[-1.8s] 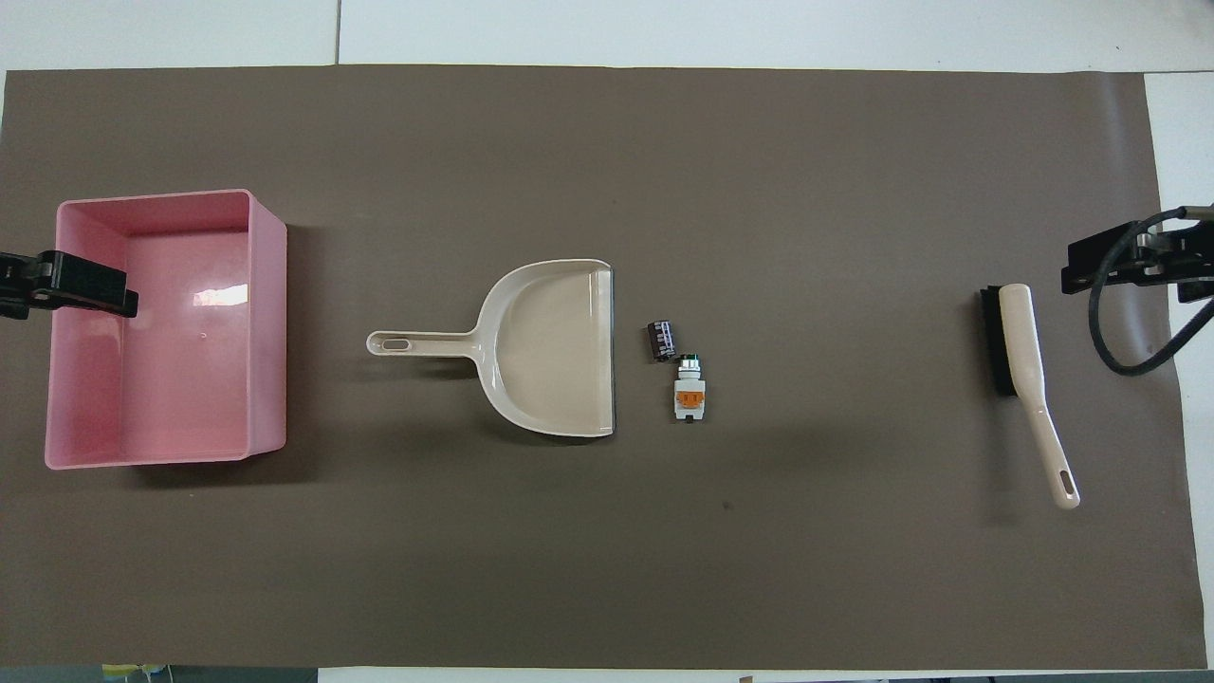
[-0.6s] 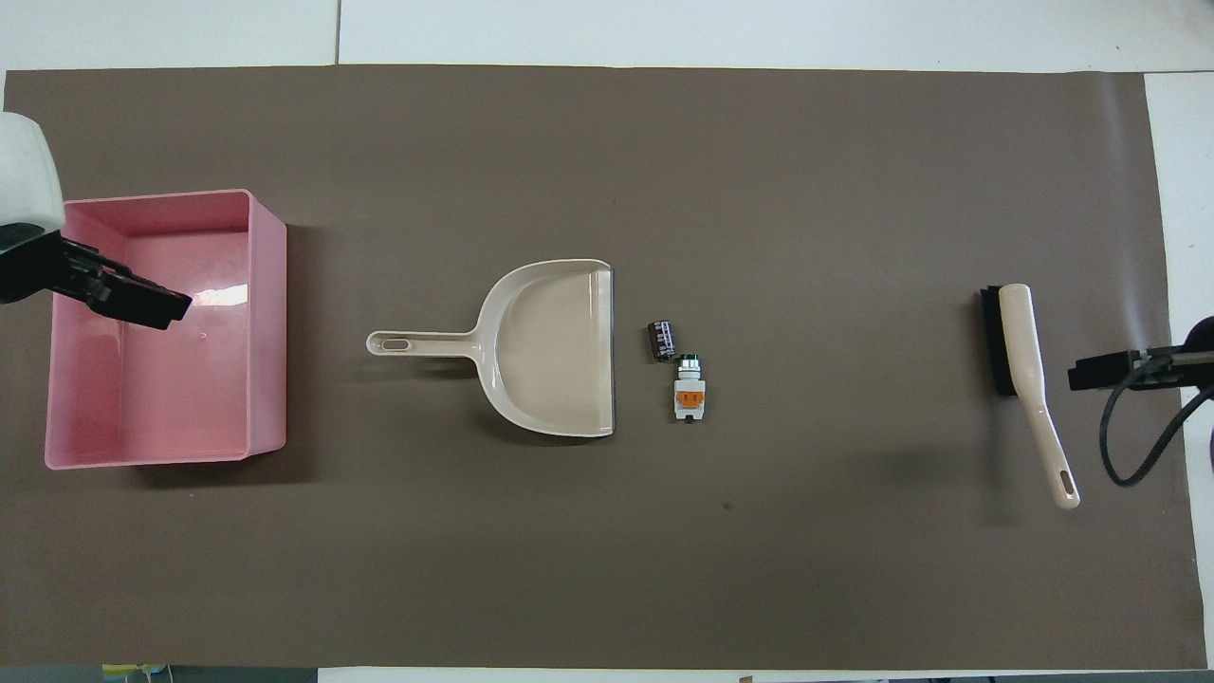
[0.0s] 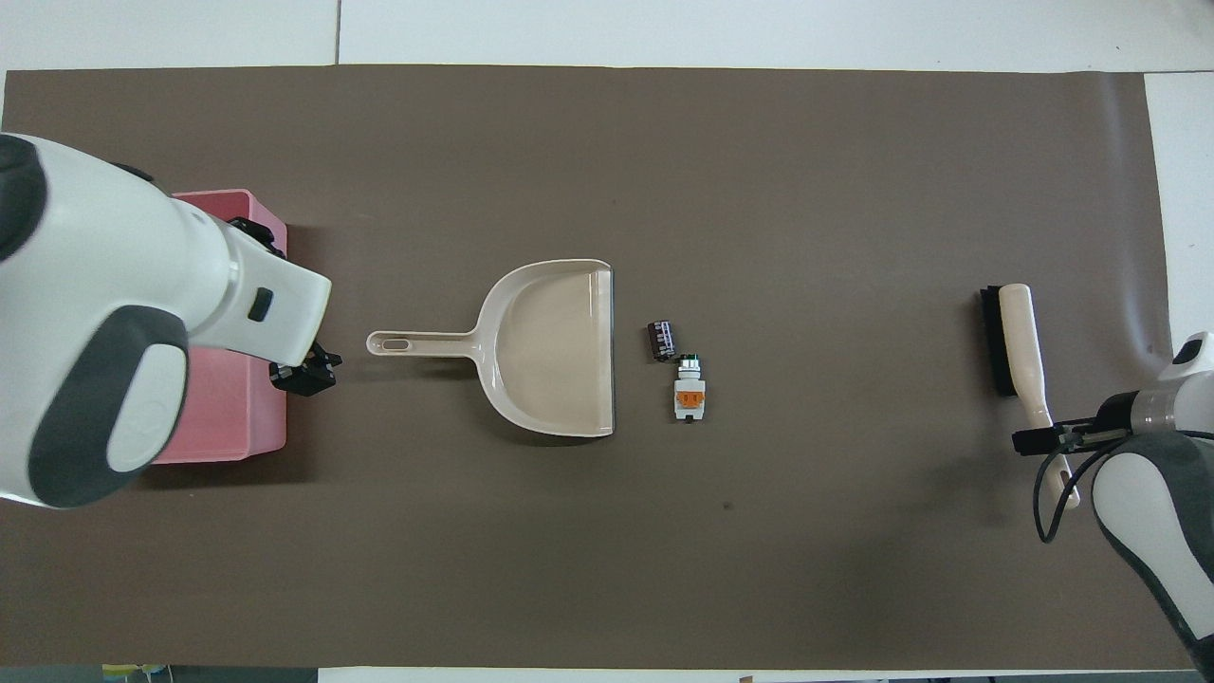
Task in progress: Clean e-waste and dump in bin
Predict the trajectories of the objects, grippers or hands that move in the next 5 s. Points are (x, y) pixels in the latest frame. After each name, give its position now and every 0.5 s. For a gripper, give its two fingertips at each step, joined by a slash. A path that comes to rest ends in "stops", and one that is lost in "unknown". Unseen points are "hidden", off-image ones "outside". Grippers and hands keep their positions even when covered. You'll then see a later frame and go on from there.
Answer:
beige dustpan: (527, 347) (527, 347) (527, 347) (527, 347) (529, 338) (522, 335) (521, 342) (527, 352) (539, 363) stops
beige hand brush with black bristles: (1026, 383) (1026, 383) (1026, 383) (1026, 383) (1035, 369) (938, 350) (817, 372) (755, 389) (723, 389) (643, 407) (601, 417)
robot's left gripper: (318, 354)/(281, 274) (403, 376)/(388, 302) (438, 374)/(427, 306) (453, 386)/(443, 323) (446, 360)/(441, 331) (443, 362)/(439, 338) (432, 366)/(428, 341) (439, 368)/(437, 343) (454, 375)/(453, 350) (460, 378)/(459, 354) (466, 378)/(465, 354)
robot's right gripper: (1090, 433)/(1019, 443) (1079, 445)/(1015, 448) (1063, 446)/(1016, 448) (1050, 446)/(1026, 447) (1059, 434)/(1040, 435) (973, 408)/(953, 409) (825, 440)/(804, 440) (775, 454)/(756, 456) (749, 452)/(730, 455) (666, 478)/(648, 482) (618, 504)/(601, 510)

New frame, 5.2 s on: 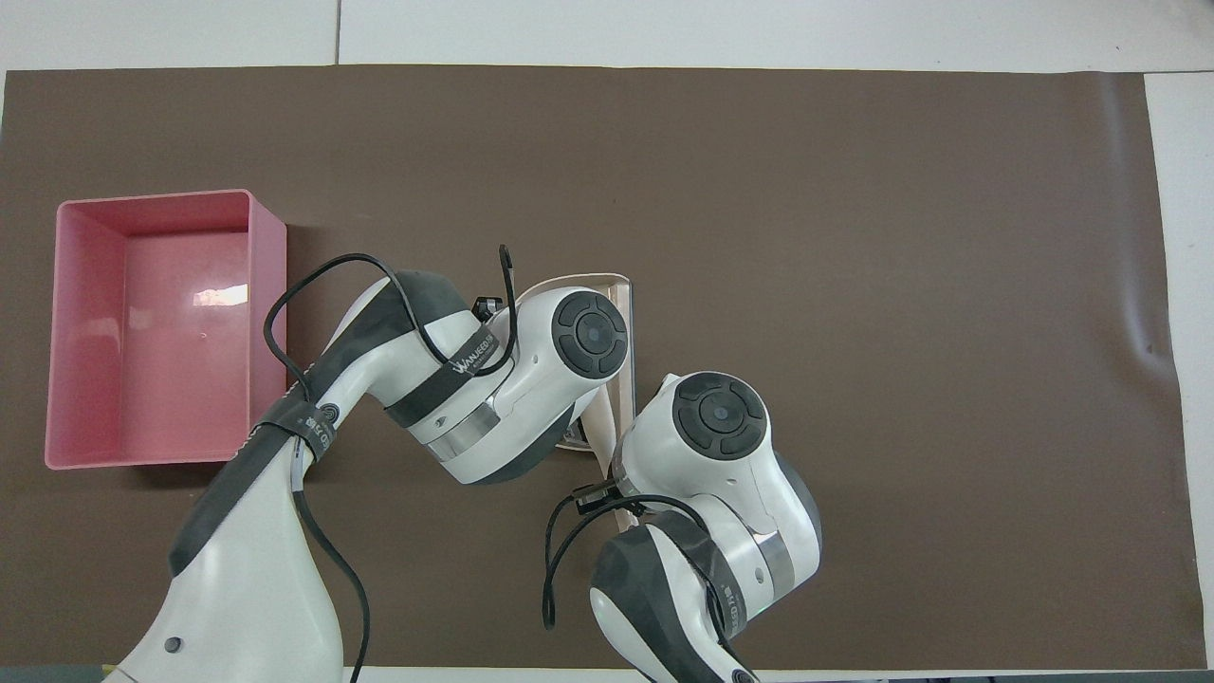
beige dustpan: (544, 364) (524, 353) (467, 330) (336, 301) (193, 284) (106, 290) (46, 304) (53, 317) (68, 341) (59, 338) (157, 327)
beige hand brush with black bristles: (601, 417) (633, 417) (828, 352) (971, 358) (1033, 384) stops
small black capacitor: hidden hidden (429, 302) (314, 287) (171, 276) (91, 281) (42, 290) hidden hidden hidden hidden
white and orange push-button switch: hidden (535, 406) (473, 383) (346, 361) (213, 349) (115, 352) (32, 361) (24, 368) (128, 359) (212, 335) hidden
robot's left gripper: (464, 373)/(463, 349) (439, 364)/(439, 339) (390, 343)/(391, 317) (256, 320)/(256, 292) (73, 329)/(67, 300) outside outside outside outside outside outside/(6, 286)
robot's right gripper: (626, 500)/(608, 506) (659, 500)/(639, 505) (833, 420)/(811, 422) (1017, 420)/(995, 423) (1073, 456)/(1052, 458) (1071, 454)/(1051, 456) (1072, 452)/(1047, 455) (1130, 389)/(1053, 400) (1161, 309)/(1063, 314) outside/(1147, 295) outside/(1111, 281)

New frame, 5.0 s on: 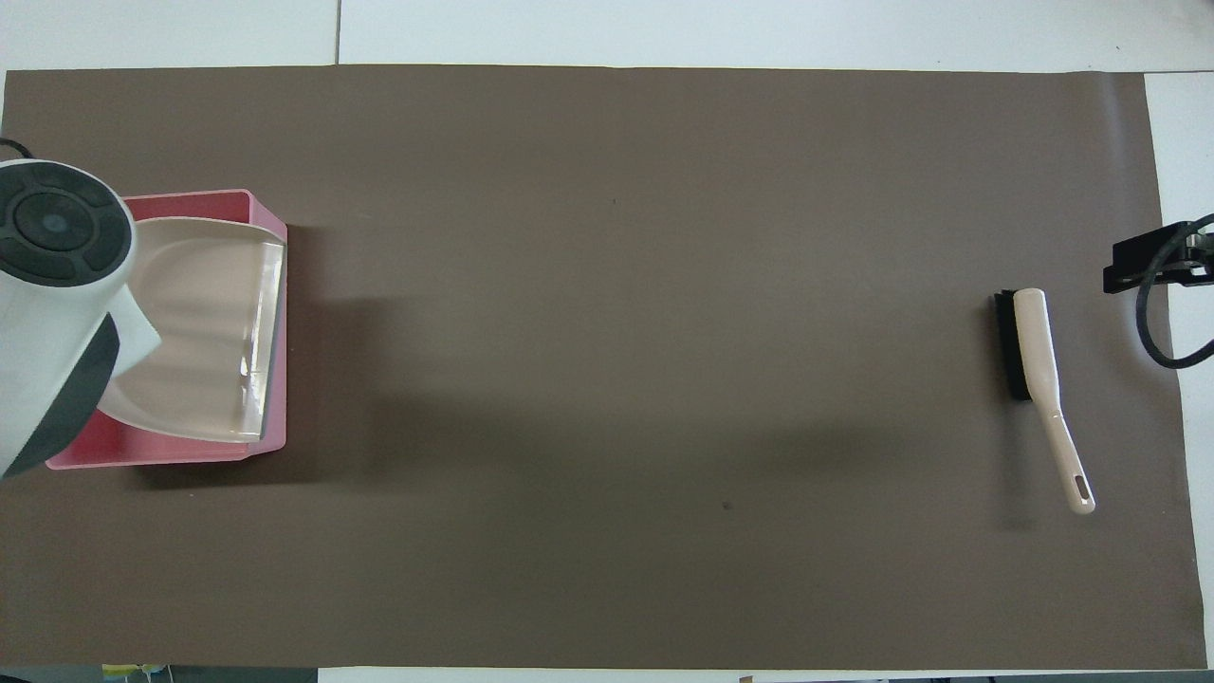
beige dustpan: (161, 326) (384, 364) (509, 379) (554, 379) (564, 377) stops
robot's left gripper: (10, 319)/(17, 287) (288, 362)/(291, 334) (417, 377)/(419, 351) (472, 384)/(473, 359) (479, 383)/(479, 359) (488, 391)/(488, 346) (419, 408)/(387, 337) (333, 372)/(259, 332) (193, 311)/(101, 306) (88, 289)/outside (78, 311)/outside
robot's right gripper: outside/(1111, 281) outside/(1117, 280) (1199, 282)/(1087, 277) (1184, 289)/(1071, 287) stops

